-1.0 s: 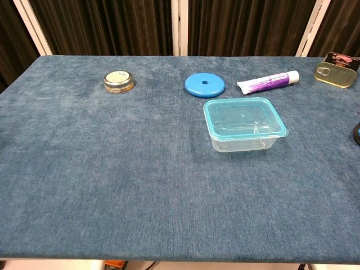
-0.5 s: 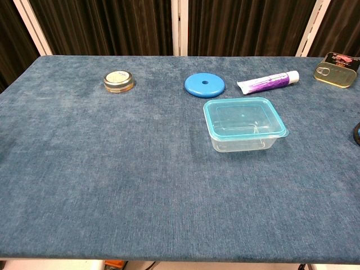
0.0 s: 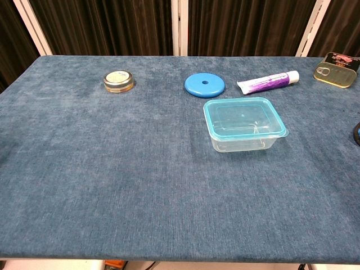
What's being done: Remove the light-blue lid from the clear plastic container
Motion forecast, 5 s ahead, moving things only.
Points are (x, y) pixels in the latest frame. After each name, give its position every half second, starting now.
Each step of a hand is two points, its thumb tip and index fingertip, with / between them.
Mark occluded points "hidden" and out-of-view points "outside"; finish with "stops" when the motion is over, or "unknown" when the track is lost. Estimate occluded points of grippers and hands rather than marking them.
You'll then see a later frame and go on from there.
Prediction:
light-blue lid: (244, 118) (244, 118) (181, 118) (171, 120) (171, 120) (171, 120) (172, 119) (172, 119) (173, 119) (172, 117) (173, 115)
clear plastic container: (242, 126) (242, 126) (181, 126) (171, 128) (171, 128) (171, 128) (172, 127) (172, 127) (173, 127) (172, 125) (172, 123)
left robot hand: outside outside outside (46, 133)/(80, 66) (105, 143)/(140, 87) (145, 151)/(180, 98) (154, 149)/(183, 99) (155, 149)/(182, 102) (157, 149)/(183, 102) (157, 149)/(182, 102) (156, 147)/(182, 100)
right robot hand: outside (293, 118)/(268, 59) (215, 121)/(187, 65) (243, 110)/(214, 46) (293, 104)/(264, 30) (305, 109)/(276, 32) (268, 123)/(236, 49) (205, 140)/(174, 65) (198, 146)/(166, 75) (193, 143)/(163, 72) (191, 136)/(163, 62)

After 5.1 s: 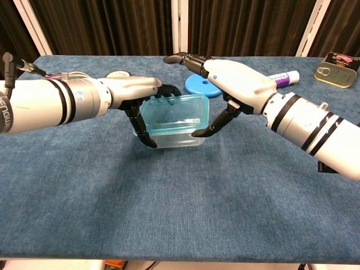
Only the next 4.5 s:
light-blue lid: (173, 114) (174, 114) (176, 113) (177, 111) (177, 103) (182, 92) (195, 79) (231, 79) (258, 108) (262, 120)
clear plastic container: (172, 123) (173, 123) (175, 124) (176, 126) (177, 128) (178, 127) (177, 124) (172, 127) stops
left robot hand: (156, 147)/(182, 99) (156, 147)/(183, 99) (158, 148)/(186, 99) (159, 149)/(188, 99) (159, 150)/(189, 97) (155, 140)/(182, 85) (146, 129)/(169, 73) (127, 123)/(147, 67) (93, 113)/(109, 52) (26, 88)/(29, 17)
right robot hand: (191, 134)/(163, 60) (191, 128)/(165, 53) (190, 126)/(169, 70) (189, 122)/(174, 81) (191, 110)/(180, 90) (200, 99)/(190, 85) (216, 88)/(207, 76) (251, 90)/(241, 74) (284, 121)/(261, 77) (321, 119)/(297, 55)

